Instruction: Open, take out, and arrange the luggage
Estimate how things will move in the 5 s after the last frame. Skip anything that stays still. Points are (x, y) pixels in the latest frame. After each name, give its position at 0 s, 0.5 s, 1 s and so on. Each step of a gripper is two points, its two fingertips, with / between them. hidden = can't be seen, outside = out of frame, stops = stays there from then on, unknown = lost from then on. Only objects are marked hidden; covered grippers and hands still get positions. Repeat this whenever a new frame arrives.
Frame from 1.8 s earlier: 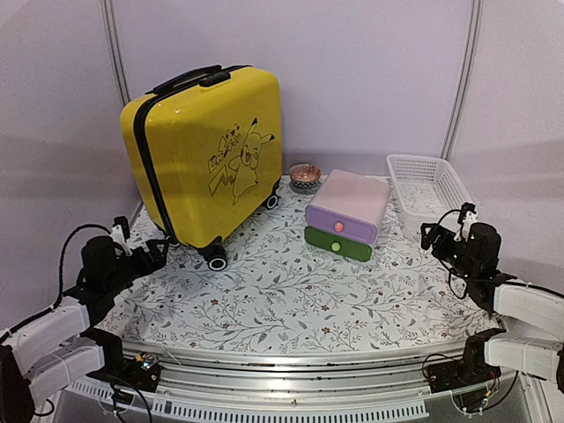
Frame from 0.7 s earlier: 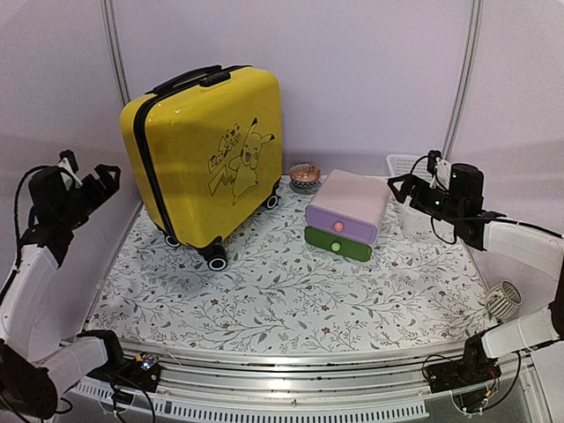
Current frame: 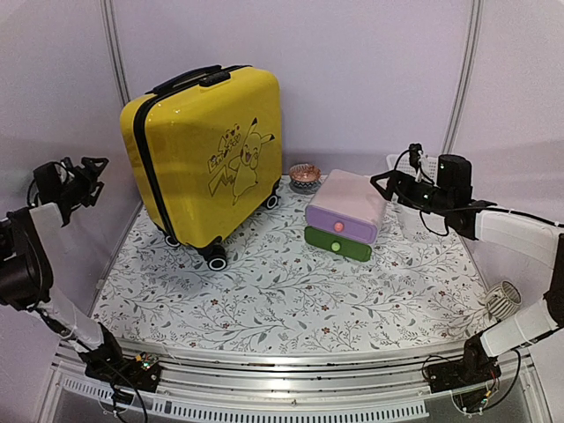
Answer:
yellow Pikachu suitcase: (204, 160) (204, 160) (209, 159) (217, 160) (226, 161) (235, 162) (232, 163) (228, 164) (224, 165) (204, 197) (179, 225)
robot's left gripper: (103, 183)/(107, 160) (138, 182)/(141, 166) (167, 192)/(170, 176) (198, 213)/(200, 197) (175, 178)/(181, 162) (176, 65)/(194, 51) (207, 84)/(230, 76) (210, 85)/(222, 83) (204, 88)/(213, 87) (171, 89)/(190, 84) (201, 99)/(217, 98)
robot's right gripper: (372, 180)/(392, 187) (366, 178)/(384, 184) (332, 166)/(350, 170) (293, 158)/(309, 161) (291, 153)/(304, 155) (291, 157)/(304, 159) (284, 162)/(301, 161) (261, 180)/(282, 170) (262, 185)/(283, 174) (270, 189)/(292, 178) (270, 189)/(290, 179)

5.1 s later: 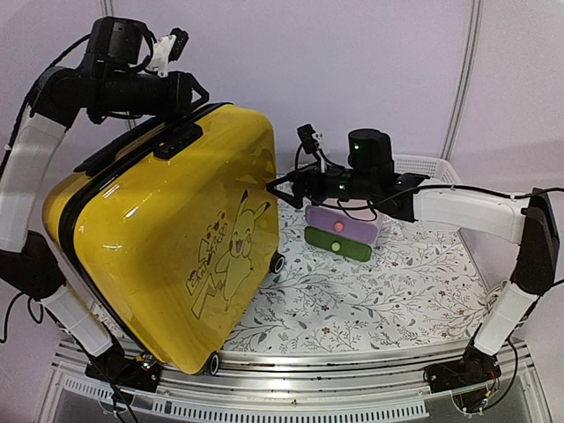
yellow Pikachu suitcase: (171, 231) (180, 226) (195, 212) (196, 211) (196, 211) (196, 211) (197, 210) (190, 204) (180, 197) (171, 189) (184, 188)
robot's left gripper: (195, 101)/(210, 100) (222, 87)/(239, 86) (230, 76)/(247, 74) (198, 90)/(214, 88) (182, 103)/(201, 100) (168, 110)/(189, 107) (163, 117)/(180, 115) (176, 111)/(184, 110) (138, 99)/(143, 96) (134, 94)/(137, 91) (156, 92)/(156, 92)
robot's right gripper: (268, 187)/(288, 177) (280, 170)/(300, 169) (285, 170)/(305, 169) (285, 170)/(305, 168) (284, 171)/(304, 169) (284, 175)/(303, 172) (284, 175)/(303, 172) (284, 177)/(302, 174) (290, 199)/(308, 197) (248, 259)/(265, 241) (234, 304)/(255, 281)

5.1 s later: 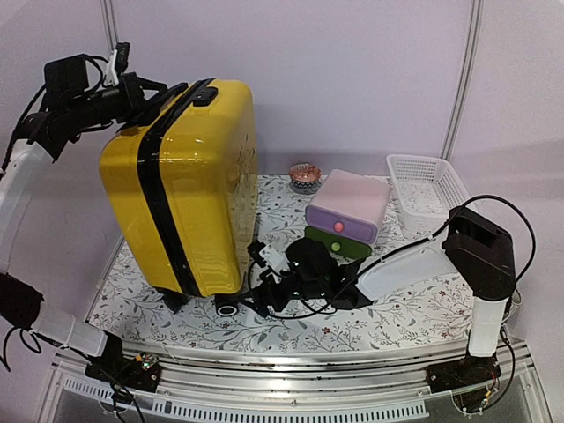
yellow Pikachu suitcase: (187, 188) (198, 185) (199, 183) (199, 183) (201, 183) (213, 179) (230, 172) (238, 178) (270, 193) (284, 208) (284, 208)
pink, purple and green drawer box: (347, 214) (347, 214) (347, 214) (347, 214) (347, 214) (347, 214) (347, 214) (351, 213) (378, 209) (383, 205) (383, 205)
robot's left gripper: (168, 90)/(168, 90) (168, 98)/(182, 90) (113, 149)/(125, 138) (130, 228)/(140, 218) (164, 235)/(169, 230) (189, 234)/(195, 229) (207, 233)/(214, 228) (223, 243)/(229, 238) (214, 250)/(220, 242) (207, 234)/(210, 225) (198, 196)/(202, 188)
robot's right gripper: (240, 297)/(261, 276) (258, 273)/(280, 255) (279, 194)/(300, 185) (274, 130)/(277, 130) (267, 134)/(268, 134) (264, 129)/(266, 128) (266, 122)/(270, 121) (248, 125)/(252, 123) (254, 163)/(258, 163) (249, 194)/(252, 192) (280, 167)/(285, 165)

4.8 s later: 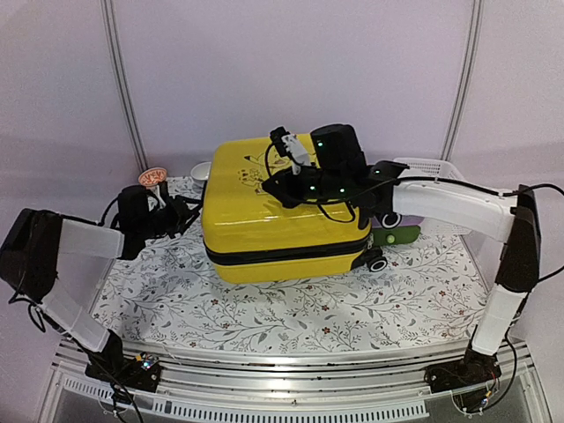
yellow Pikachu suitcase: (284, 208) (284, 208) (284, 208) (281, 208) (240, 218) (222, 223) stops
robot's left gripper: (199, 212)/(203, 203) (197, 202)/(202, 195) (188, 201)/(204, 189) (173, 196)/(193, 183) (163, 185)/(184, 172) (144, 194)/(166, 181) (138, 244)/(155, 225) (145, 269)/(160, 247) (156, 248)/(168, 225) (142, 226)/(155, 203) (143, 220)/(156, 199)
robot's right gripper: (262, 187)/(266, 185) (325, 173)/(334, 170) (349, 173)/(372, 173) (333, 189)/(356, 192) (265, 232)/(287, 220) (291, 199)/(312, 191) (322, 164)/(343, 166) (312, 159)/(327, 161) (303, 188)/(313, 186) (301, 227)/(313, 219) (299, 226)/(322, 221)

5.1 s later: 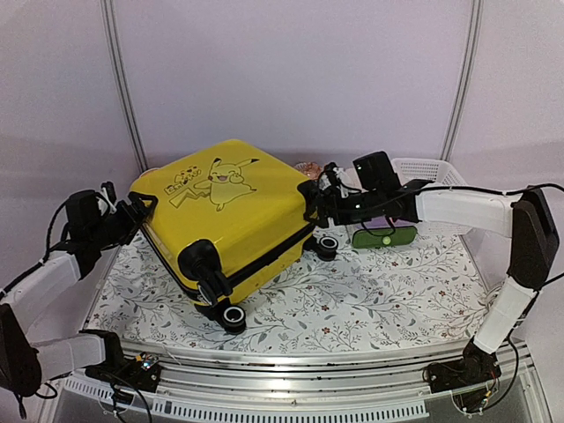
robot's left gripper: (144, 220)/(158, 199) (157, 218)/(173, 200) (159, 223)/(176, 217) (189, 278)/(199, 276) (210, 308)/(221, 312) (210, 304)/(220, 306) (217, 304)/(226, 305) (219, 299)/(224, 299) (219, 302)/(225, 302) (225, 300)/(228, 300) (221, 303)/(221, 303)
robot's right gripper: (306, 215)/(331, 213) (322, 191)/(351, 191) (315, 221)/(346, 211) (297, 271)/(323, 256) (282, 280)/(305, 266) (281, 279)/(303, 265) (280, 280)/(303, 267) (280, 281)/(303, 267) (280, 282)/(303, 268) stops

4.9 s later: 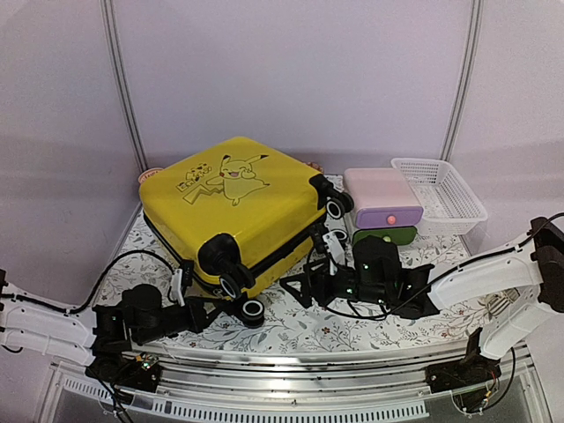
robot's left gripper: (225, 301)/(225, 301) (212, 303)/(212, 303) (212, 302)/(212, 302) (202, 292)/(202, 292) (179, 288)/(179, 288) (195, 289)/(204, 289) (205, 289)/(217, 292) (208, 289)/(219, 295) (211, 295)/(221, 302) (215, 297)/(225, 305) (216, 297)/(226, 303)
robot's right gripper: (280, 283)/(303, 269) (272, 292)/(294, 278) (267, 296)/(289, 281) (264, 292)/(286, 278) (264, 292)/(286, 277) (264, 292)/(286, 278) (264, 292)/(286, 277) stops

